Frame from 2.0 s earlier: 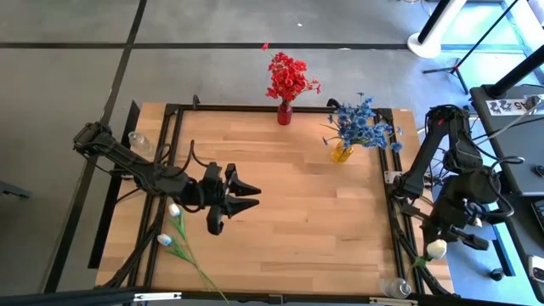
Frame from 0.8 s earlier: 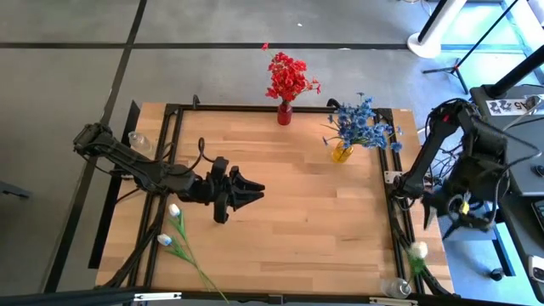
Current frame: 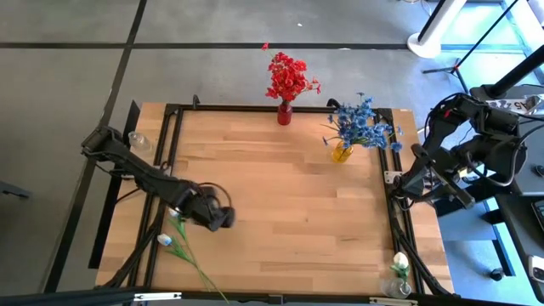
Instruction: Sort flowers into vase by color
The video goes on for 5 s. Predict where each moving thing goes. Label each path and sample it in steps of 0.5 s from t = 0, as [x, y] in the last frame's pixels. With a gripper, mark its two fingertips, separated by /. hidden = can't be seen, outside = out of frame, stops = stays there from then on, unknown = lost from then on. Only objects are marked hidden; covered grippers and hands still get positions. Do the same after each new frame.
white tulip with green stem: [184, 239] [184, 239] [186, 239] [215, 211] [259, 193] [300, 195] [342, 196] [344, 197] [358, 184] [382, 190] [412, 205]
robot's left gripper: [217, 223]/[222, 223] [175, 223]/[186, 223] [174, 223]/[185, 221] [210, 205]/[210, 205] [266, 163]/[267, 163] [335, 172]/[335, 172] [348, 189]/[348, 190] [346, 188]/[347, 191] [313, 196]/[312, 205] [302, 197]/[301, 206] [307, 175]/[307, 184]
robot's right gripper: [412, 204]/[401, 190] [404, 198]/[395, 183] [404, 205]/[395, 190] [401, 203]/[393, 187] [391, 185]/[387, 169] [380, 197]/[378, 181] [343, 197]/[342, 182] [333, 200]/[333, 199] [346, 186]/[346, 186] [370, 194]/[370, 194] [405, 212]/[405, 212]

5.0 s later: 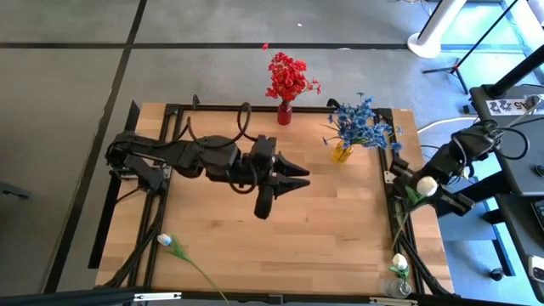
white tulip with green stem: [412, 205] [423, 232] [426, 260] [427, 270] [427, 276] [428, 281] [420, 278] [416, 276] [413, 276] stops
robot's left gripper: [307, 175]/[307, 184] [305, 176]/[306, 183] [307, 168]/[307, 176] [306, 173]/[307, 180] [306, 173]/[307, 180] [305, 188]/[305, 196] [305, 185]/[305, 192] [247, 204]/[252, 206] [200, 251]/[207, 250] [175, 250]/[184, 249] [171, 249]/[181, 248]
robot's right gripper: [405, 212]/[405, 212] [421, 237]/[421, 237] [422, 266]/[422, 266] [433, 286]/[433, 286] [431, 294]/[431, 294] [427, 291]/[422, 288] [441, 284]/[424, 273] [428, 242]/[415, 229] [420, 225]/[408, 212] [420, 228]/[408, 215] [417, 235]/[407, 221]

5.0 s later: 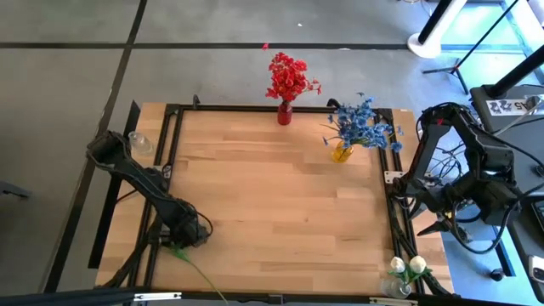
white tulip with green stem: [189, 262] [196, 258] [268, 190] [326, 177] [340, 190] [339, 185] [369, 184] [400, 217] [424, 260] [428, 272] [427, 278]
robot's left gripper: [171, 249]/[181, 248] [199, 244]/[200, 243] [269, 189]/[269, 189] [324, 172]/[324, 172] [343, 188]/[343, 188] [340, 184]/[341, 188] [308, 192]/[308, 199] [308, 183]/[308, 190] [308, 170]/[310, 176] [307, 163]/[309, 168] [306, 174]/[307, 180]
robot's right gripper: [417, 235]/[407, 221] [413, 233]/[404, 219] [394, 206]/[388, 190] [371, 201]/[369, 186] [342, 197]/[342, 183] [332, 190]/[332, 188] [358, 191]/[358, 190] [394, 222]/[393, 222] [424, 263]/[424, 263] [435, 282]/[434, 282] [435, 287]/[435, 287]

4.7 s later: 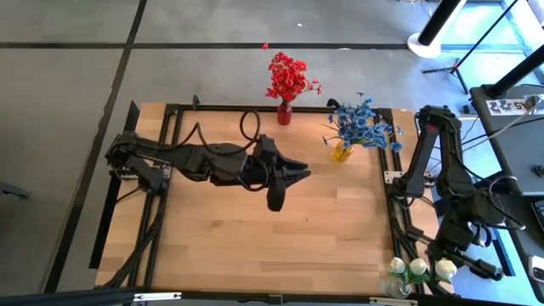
white tulip with green stem: [429, 276] [426, 279] [421, 278] [416, 275] [415, 273] [414, 271] stops
robot's left gripper: [307, 167]/[309, 173] [305, 175]/[307, 181] [305, 171]/[307, 177] [305, 170]/[307, 176] [301, 173]/[303, 179] [297, 167]/[299, 173] [297, 151]/[299, 156] [282, 129]/[283, 135] [258, 125]/[257, 131] [229, 139]/[228, 145] [212, 141]/[211, 147]
robot's right gripper: [434, 285]/[434, 285] [432, 286]/[432, 286] [427, 294]/[423, 291] [441, 286]/[421, 274] [441, 248]/[424, 237] [431, 228]/[418, 217] [405, 203]/[396, 191] [384, 212]/[382, 208] [348, 185]/[348, 184] [358, 142]/[358, 142] [395, 142]/[395, 141]

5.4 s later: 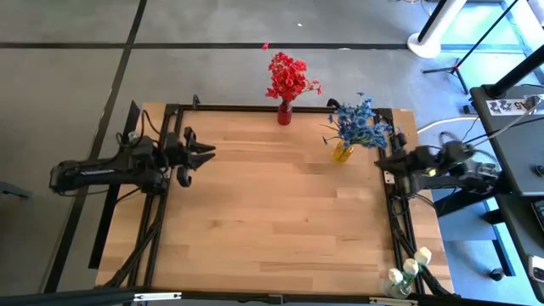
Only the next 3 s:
robot's left gripper: [216, 148]/[215, 154] [211, 152]/[211, 158] [215, 159]/[215, 164] stops
robot's right gripper: [375, 164]/[375, 163] [360, 172]/[360, 171] [344, 181]/[344, 180] [339, 184]/[339, 183] stops

